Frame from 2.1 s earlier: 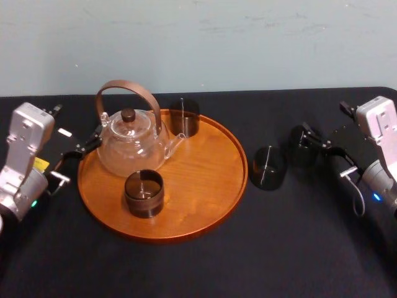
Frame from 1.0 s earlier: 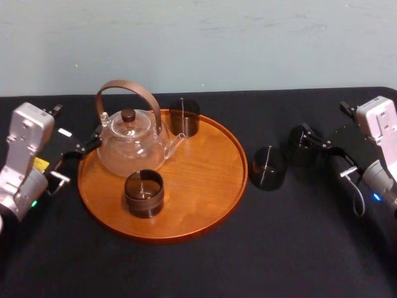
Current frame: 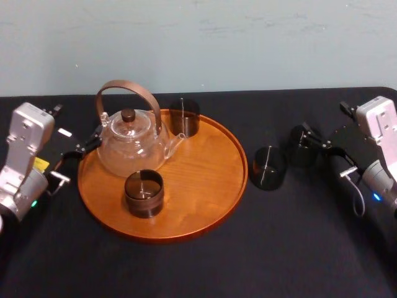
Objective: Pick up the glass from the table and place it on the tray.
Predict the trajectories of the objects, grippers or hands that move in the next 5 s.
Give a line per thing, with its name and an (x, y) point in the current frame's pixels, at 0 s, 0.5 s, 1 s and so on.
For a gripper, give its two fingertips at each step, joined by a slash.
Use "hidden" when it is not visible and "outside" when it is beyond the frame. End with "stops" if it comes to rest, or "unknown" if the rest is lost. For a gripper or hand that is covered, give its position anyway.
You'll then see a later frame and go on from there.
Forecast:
robot's right gripper: (306, 120)/(341, 102) (306, 120)/(341, 102) (303, 126)/(339, 107) (291, 146)/(325, 125) (283, 161)/(314, 141) (278, 170)/(307, 152) (272, 173)/(300, 156) (268, 172)/(296, 156) (262, 173)/(289, 157) (261, 171)/(287, 155) (258, 168)/(284, 152)

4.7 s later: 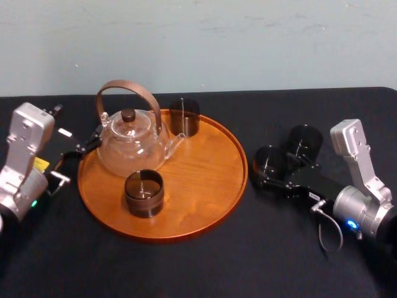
dark tinted glass: (269, 168) (269, 168) (269, 168) (269, 168) (269, 168) (269, 168) (267, 166) (259, 163) (236, 165) (220, 169) (210, 173)
robot's right gripper: (260, 170)/(287, 154) (256, 166)/(282, 150) (253, 167)/(279, 151) (253, 167)/(279, 151) (254, 166)/(278, 151) (254, 166)/(278, 151) (253, 165)/(276, 150) (245, 163)/(268, 146) (220, 165)/(242, 146) (203, 171)/(225, 150) (193, 174)/(215, 154)

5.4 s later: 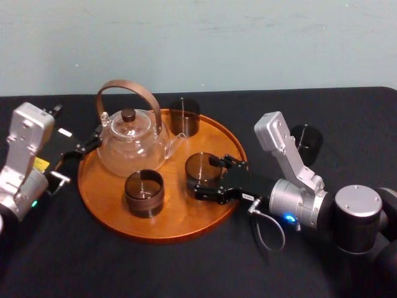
dark tinted glass: (203, 176) (200, 181) (198, 184) (198, 186) stops
robot's right gripper: (187, 178)/(208, 157) (184, 183)/(205, 162) (182, 186)/(202, 165) (182, 190)/(202, 169) (182, 191)/(202, 169) (181, 193)/(204, 169) (185, 184)/(208, 159) (193, 177)/(217, 150) (224, 175)/(250, 150) (261, 172)/(288, 152) (282, 165)/(309, 149)

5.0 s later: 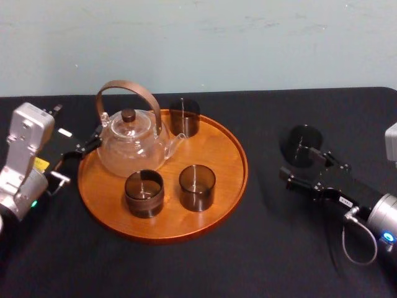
robot's right gripper: (282, 165)/(309, 149) (301, 157)/(329, 144) (312, 147)/(341, 138) (303, 144)/(331, 135) (299, 144)/(327, 135) (293, 143)/(320, 133) (291, 140)/(318, 131) (286, 137)/(313, 127) stops

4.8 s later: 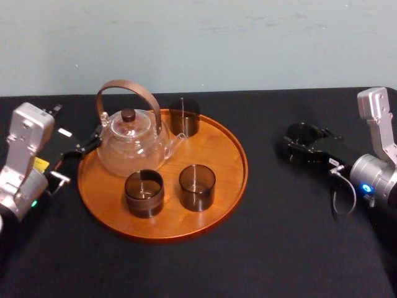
dark tinted glass: (299, 143) (299, 140) (292, 133) (271, 127) (252, 126) (239, 129) (232, 133) (225, 137) (222, 138) stops
robot's right gripper: (286, 136)/(310, 127) (285, 135)/(309, 126) (281, 124)/(306, 113) (257, 119)/(281, 107) (236, 120)/(260, 106) (222, 123)/(245, 108) (213, 128)/(235, 113) (208, 133)/(230, 117) (206, 133)/(228, 118) stops

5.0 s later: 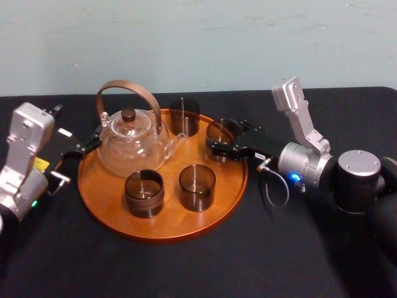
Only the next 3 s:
robot's right gripper: (207, 136)/(228, 121) (206, 136)/(229, 120) (206, 136)/(230, 119) (216, 117)/(241, 99) (250, 112)/(277, 94) (284, 120)/(312, 104) (291, 129)/(321, 113)

